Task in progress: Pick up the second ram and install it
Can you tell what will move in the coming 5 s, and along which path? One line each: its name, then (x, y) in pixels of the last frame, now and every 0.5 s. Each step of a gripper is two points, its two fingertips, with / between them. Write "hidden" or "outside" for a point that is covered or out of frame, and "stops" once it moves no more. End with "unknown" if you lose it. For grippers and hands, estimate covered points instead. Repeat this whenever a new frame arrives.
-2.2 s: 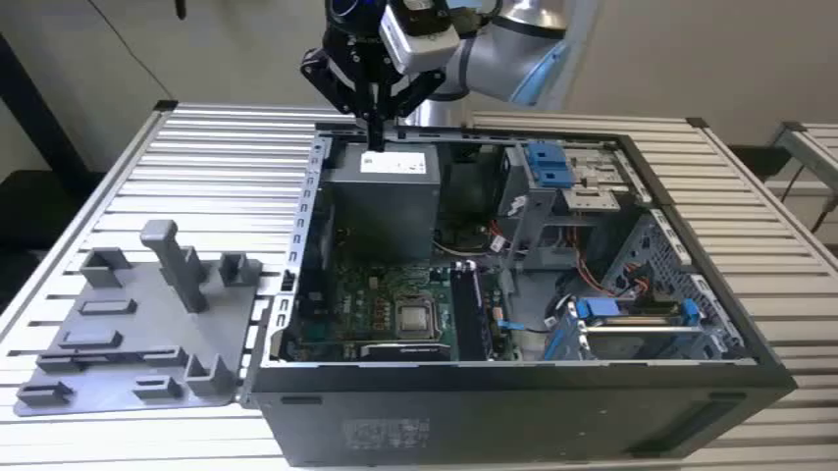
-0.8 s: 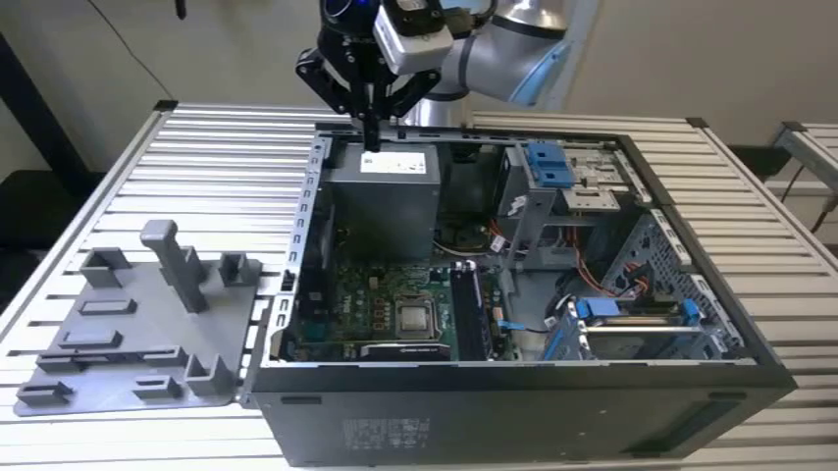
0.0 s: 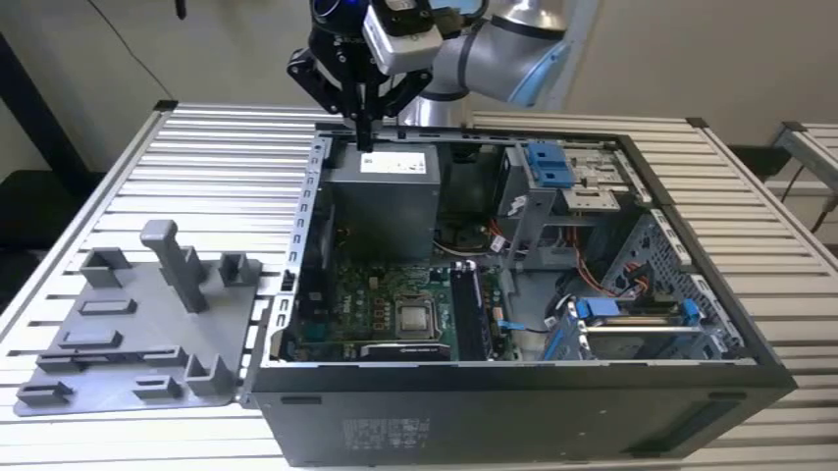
gripper: (365, 145)/(364, 145) (356, 145)/(355, 145) (346, 146)/(345, 146) (334, 146)/(334, 146) (319, 146)/(319, 146) (305, 146)/(305, 146) (292, 146)/(292, 146) (279, 146)/(278, 146) (265, 146)/(264, 146) (250, 146)/(249, 146) (234, 146)/(234, 146)

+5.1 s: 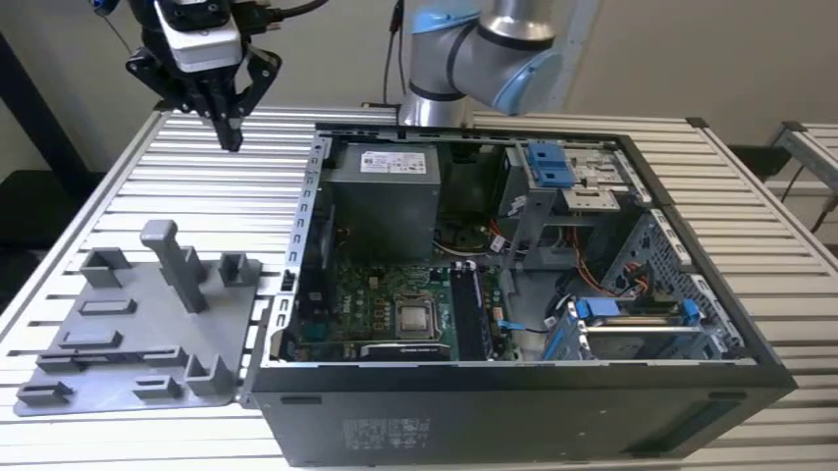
gripper: (231, 146)/(231, 146) (216, 146)/(215, 146) (200, 146)/(199, 146) (184, 146)/(184, 146) (169, 146)/(169, 146) (153, 146)/(153, 146) (136, 146)/(135, 146) (118, 146)/(117, 146) (102, 146)/(101, 146) stops

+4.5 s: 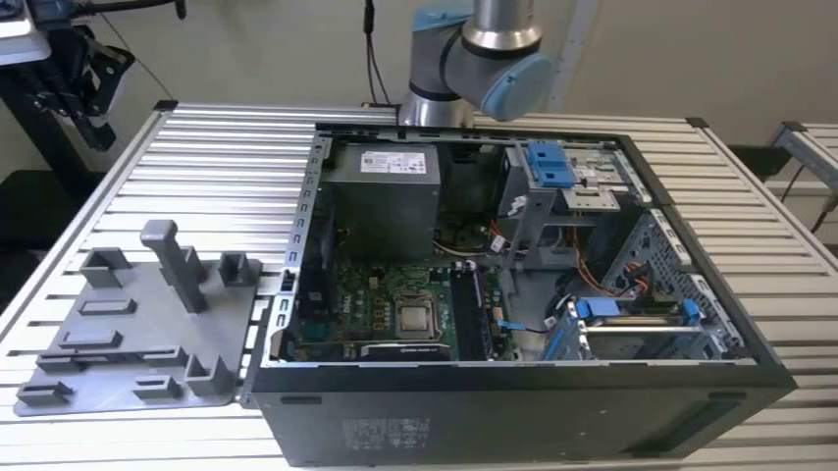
gripper: (99, 146)/(98, 146) (98, 148)/(97, 148) (95, 154)/(95, 154) (92, 162)/(91, 162) (86, 167)/(86, 167) (77, 173)/(77, 173) (70, 183)/(69, 183) (60, 199)/(59, 199) (49, 217)/(48, 217) (37, 235)/(36, 235) (35, 239)/(34, 239)

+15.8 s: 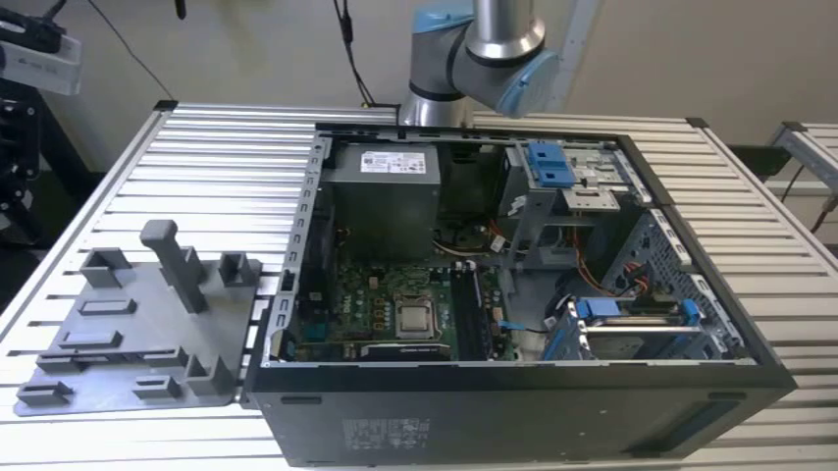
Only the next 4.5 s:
gripper: (24, 242)/(23, 243) (24, 242)/(23, 243) (24, 242)/(23, 243) (24, 242)/(23, 243) (32, 233)/(15, 252) (35, 227)/(10, 257) (39, 231)/(14, 261) (44, 238)/(20, 268) (48, 245)/(27, 275) (53, 252)/(33, 282)

